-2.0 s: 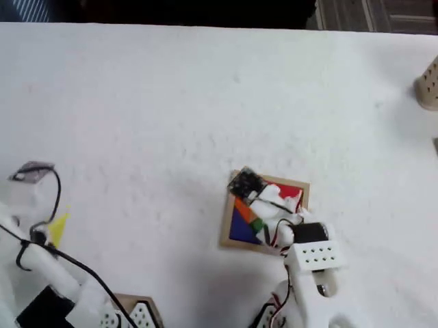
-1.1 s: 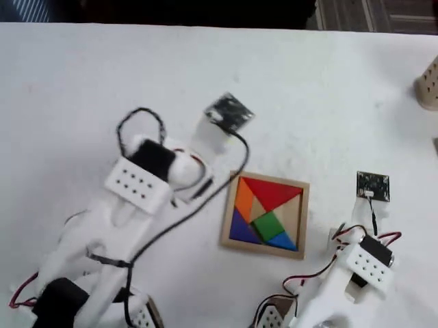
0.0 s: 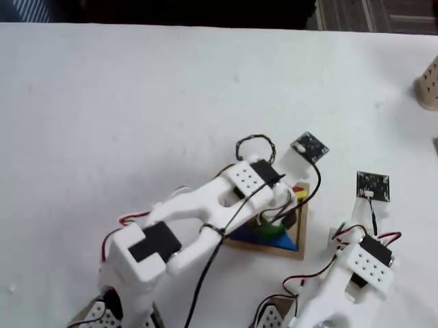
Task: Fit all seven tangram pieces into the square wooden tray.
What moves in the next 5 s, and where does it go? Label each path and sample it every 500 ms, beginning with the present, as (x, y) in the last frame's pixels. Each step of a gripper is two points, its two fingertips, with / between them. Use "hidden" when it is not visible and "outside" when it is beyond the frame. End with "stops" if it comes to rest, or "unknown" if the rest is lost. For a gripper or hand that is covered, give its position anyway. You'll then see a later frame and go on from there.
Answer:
yellow triangle piece: (281, 197) (274, 187) (272, 185) (272, 185) (272, 185) (272, 185) (272, 187) (271, 185) (272, 186) (274, 190) (277, 196)
left gripper: (285, 217)/(277, 206) (256, 206)/(246, 196) (221, 191)/(205, 180) (193, 179)/(180, 171) (151, 165)/(136, 161) (140, 160)/(124, 158) stops
right gripper: (331, 238)/(339, 241) (331, 238)/(339, 241) (333, 237)/(340, 240) (319, 215)/(327, 217) (302, 195)/(311, 195) (296, 188)/(303, 187) (294, 200)/(302, 199) (283, 211)/(290, 209) (275, 194)/(283, 192) (258, 183)/(266, 180) (257, 189)/(265, 186)

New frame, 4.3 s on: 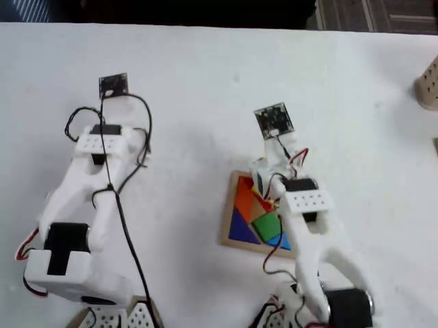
yellow triangle piece: (272, 187) (276, 195) (279, 198) (282, 201) (291, 197) (294, 197) (294, 198) (295, 200) (294, 205) (294, 214) (294, 218)
right gripper: (259, 180)/(267, 178) (257, 186)/(264, 183) (257, 194)/(265, 191) (258, 202)/(266, 199) (270, 221)/(277, 218) (279, 215)/(287, 212) (285, 182)/(293, 180) (286, 178)/(294, 177) (286, 184)/(294, 183) (282, 193)/(290, 191) (287, 207)/(295, 205)

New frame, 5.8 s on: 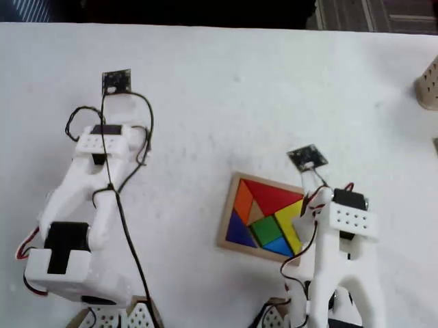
left gripper: (143, 158)/(127, 156) (143, 158)/(127, 156) (143, 158)/(127, 156) (143, 158)/(127, 156) (142, 158)/(126, 156) (141, 158)/(126, 156) (134, 172)/(119, 170) (117, 206)/(104, 205) (100, 241)/(89, 241) (103, 256)/(92, 256) (103, 256)/(92, 256)
right gripper: (298, 231)/(306, 230) (290, 230)/(298, 229) (300, 225)/(307, 225) (299, 228)/(307, 227) (294, 229)/(302, 228) (289, 230)/(297, 228) (283, 234)/(291, 231) (275, 240)/(283, 238) (267, 247)/(275, 244) (272, 247)/(280, 245) (272, 247)/(280, 245)

